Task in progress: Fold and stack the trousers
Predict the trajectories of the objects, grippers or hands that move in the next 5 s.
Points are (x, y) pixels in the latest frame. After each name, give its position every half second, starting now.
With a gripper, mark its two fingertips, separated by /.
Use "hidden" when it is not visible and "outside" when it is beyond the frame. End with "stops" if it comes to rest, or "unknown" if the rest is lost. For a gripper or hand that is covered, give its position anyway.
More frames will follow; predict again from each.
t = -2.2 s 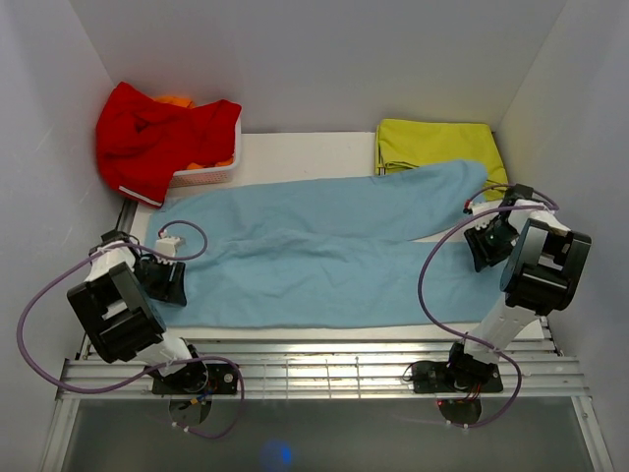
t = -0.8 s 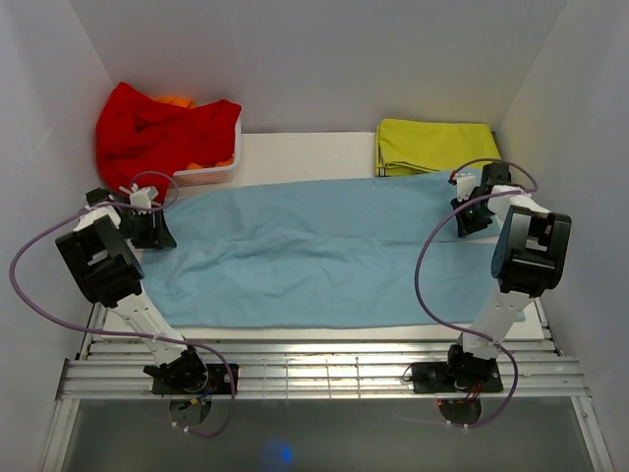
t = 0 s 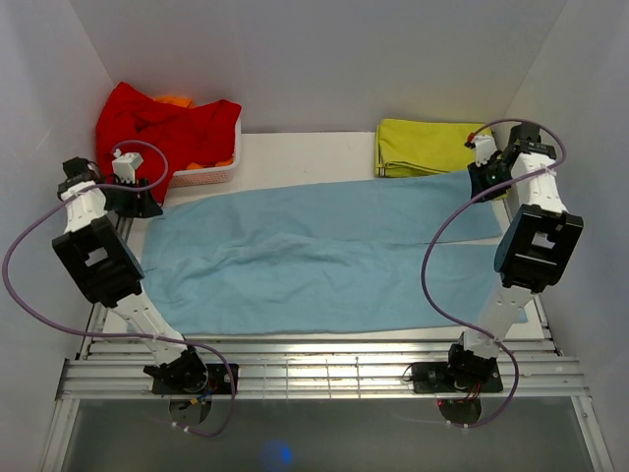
robot's left gripper: (149, 210)/(163, 212) (169, 206)/(185, 203) (152, 201)/(169, 198) (153, 212)/(167, 212) (160, 208)/(173, 211) (157, 193)/(166, 203) (166, 203)/(173, 215) (174, 215)/(174, 215) stops
robot's right gripper: (471, 202)/(474, 201) (451, 219)/(453, 218) (456, 229)/(458, 228) (458, 244)/(461, 243) (463, 220)/(472, 213) (461, 210)/(475, 193) (463, 199)/(477, 180) (472, 188)/(485, 167) (484, 196)/(491, 174) (486, 194)/(489, 182) (489, 190)/(489, 190)

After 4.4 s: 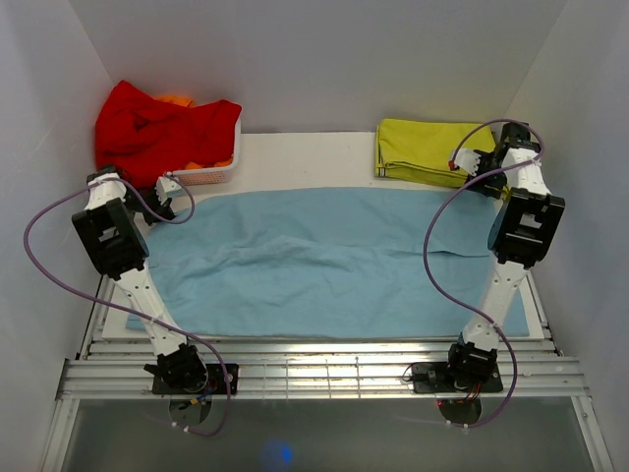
light blue trousers: (325, 265) (325, 265) (325, 265) (325, 265) (325, 265) (325, 265) (327, 267) (331, 271) (330, 276) (328, 276) (328, 294)
robot's left gripper: (176, 219)/(176, 219) (176, 219)/(176, 219) (175, 219)/(175, 219) (175, 219)/(175, 219) (175, 220)/(175, 220) (175, 220)/(175, 220) (174, 223)/(174, 223) (161, 218)/(161, 218) (152, 214)/(152, 214) (123, 218)/(123, 218) (115, 268)/(115, 268)
robot's right gripper: (487, 196)/(492, 176) (487, 192)/(487, 192) (494, 190)/(494, 189) (497, 201)/(497, 199) (492, 208)/(495, 196) (485, 196)/(486, 193) (492, 197)/(492, 197) (506, 188)/(506, 188) (514, 193)/(514, 193) (540, 210)/(540, 210) (544, 271)/(544, 271)

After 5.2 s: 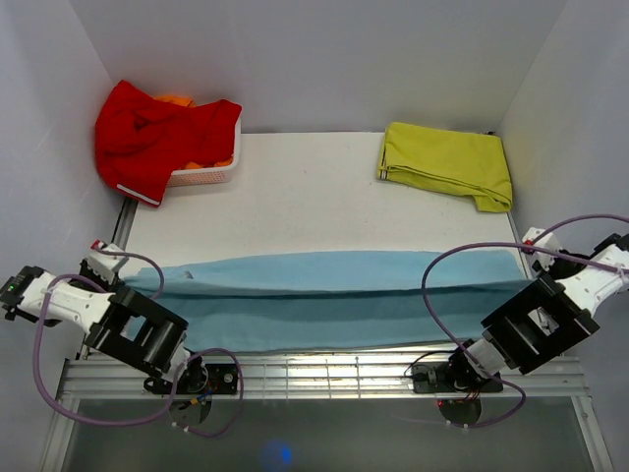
light blue trousers: (327, 301) (333, 300) (330, 277) (325, 259) (292, 253) (265, 250) (269, 251) (280, 253) (290, 255) stops
robot's left gripper: (122, 281)/(122, 281) (164, 318)/(164, 318) (166, 281)/(166, 281) (145, 241)/(145, 241) (120, 199)/(120, 199) (96, 186)/(96, 186) (126, 218)/(126, 218) (134, 228)/(134, 228) (137, 229)/(137, 229) stops
robot's right gripper: (542, 282)/(542, 282) (518, 302)/(518, 302) (508, 282)/(508, 282) (520, 251)/(520, 251) (536, 220)/(536, 220) (537, 198)/(544, 189) (448, 236)/(453, 231) (446, 258)/(446, 257) (470, 236)/(483, 220) (447, 241)/(454, 225) (450, 244)/(451, 239)

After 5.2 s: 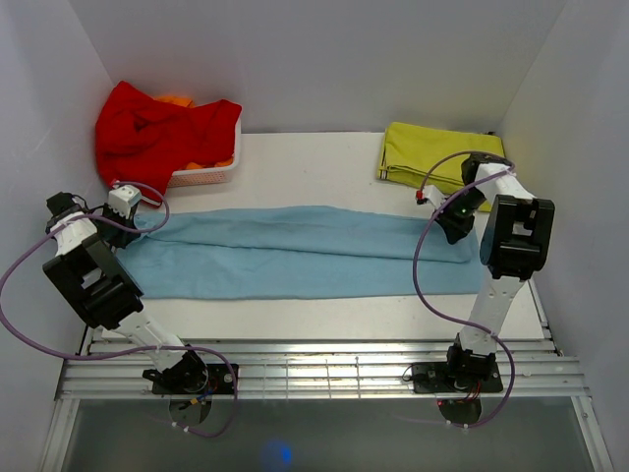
light blue trousers: (290, 255) (298, 251) (310, 242) (314, 236) (317, 242) (321, 253) (325, 259) (327, 261) (329, 262) (329, 262) (320, 260)
robot's left gripper: (139, 233)/(139, 233) (130, 220)/(130, 220) (118, 197)/(118, 197) (118, 191)/(118, 191) (111, 195)/(111, 195) (128, 250)/(128, 250) (139, 284)/(139, 284) (102, 271)/(119, 283) (143, 258)/(159, 270) (152, 280)/(159, 281) (137, 265)/(151, 270)
robot's right gripper: (451, 243)/(451, 241) (464, 214)/(464, 214) (485, 187)/(485, 187) (498, 165)/(498, 165) (510, 161)/(510, 161) (504, 229)/(504, 229) (496, 271)/(496, 271) (508, 269)/(517, 248) (502, 267)/(515, 248) (502, 256)/(519, 245) (487, 256)/(499, 257)

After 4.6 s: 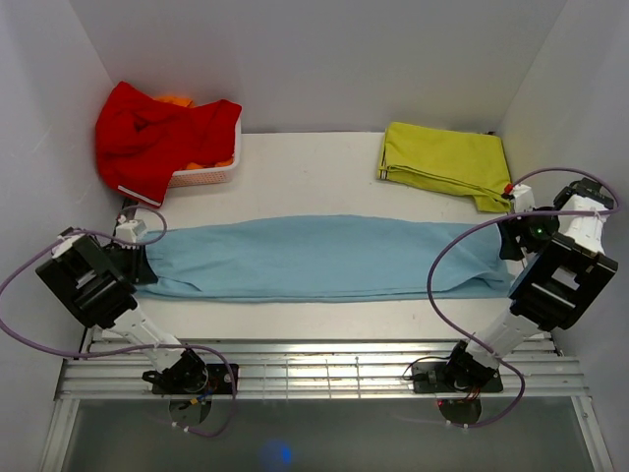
light blue trousers: (326, 261) (319, 260) (312, 260) (306, 260) (308, 260) (307, 260) (308, 259) (314, 257) (316, 257) (305, 257) (287, 258)
robot's left gripper: (149, 279)/(156, 280) (138, 262)/(154, 267) (201, 231)/(215, 244) (212, 251)/(225, 263) (210, 250)/(224, 262) (204, 238)/(221, 249) (182, 234)/(200, 240) (183, 236)/(201, 241) (185, 245)/(203, 250) (188, 253)/(206, 257) (194, 263)/(211, 265)
robot's right gripper: (501, 257)/(519, 246) (484, 256)/(496, 258) (469, 257)/(480, 263) (477, 245)/(479, 246) (489, 226)/(490, 226) (478, 248)/(501, 254) (467, 260)/(477, 265) (484, 251)/(485, 251) (490, 232)/(491, 233) (441, 219)/(442, 219) (363, 222)/(363, 222)

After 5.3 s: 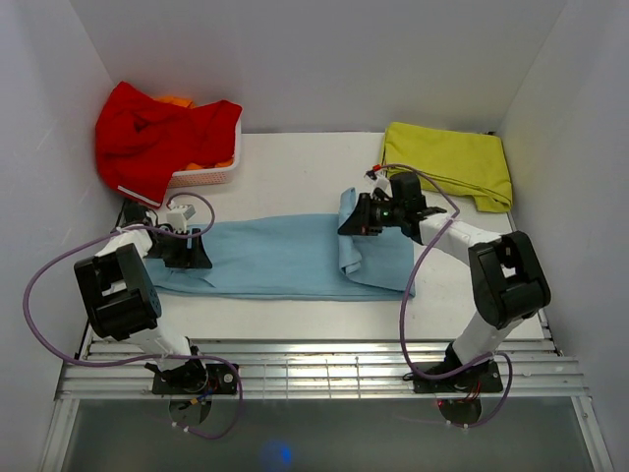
light blue trousers: (280, 258) (274, 259) (272, 259) (271, 259) (272, 259) (273, 259) (273, 259) (281, 258) (319, 252) (339, 247) (322, 247)
robot's left gripper: (195, 264)/(212, 265) (195, 264)/(212, 264) (195, 264)/(212, 264) (196, 264)/(213, 264) (202, 256)/(218, 260) (258, 242)/(266, 248) (274, 254)/(281, 254) (260, 245)/(273, 246) (214, 250)/(228, 247) (207, 258)/(220, 255) (223, 261)/(223, 261)
robot's right gripper: (339, 231)/(340, 231) (307, 240)/(308, 240) (297, 249)/(298, 249) (289, 253)/(292, 254) (288, 232)/(300, 234) (390, 235)/(404, 237) (385, 254)/(393, 258) (391, 261)/(391, 261) (439, 243)/(440, 243) (441, 226)/(441, 226) (390, 209)/(390, 209)

